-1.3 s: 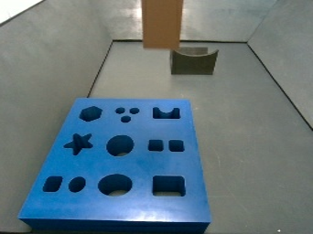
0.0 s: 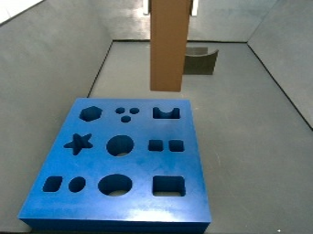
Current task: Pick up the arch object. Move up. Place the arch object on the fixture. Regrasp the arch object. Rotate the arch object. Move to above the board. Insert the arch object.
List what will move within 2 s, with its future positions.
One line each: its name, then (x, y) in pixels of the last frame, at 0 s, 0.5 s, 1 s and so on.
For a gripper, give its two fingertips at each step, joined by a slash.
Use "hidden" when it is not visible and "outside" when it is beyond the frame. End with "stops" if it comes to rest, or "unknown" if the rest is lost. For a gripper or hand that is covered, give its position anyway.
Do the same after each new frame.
brown arch block: (169, 39) (172, 50) (169, 60) (169, 67) (171, 71)
gripper: (188, 17)/(158, 16) (190, 34)/(163, 33) (185, 49)/(159, 47) (185, 54)/(160, 53) (187, 59)/(163, 58)

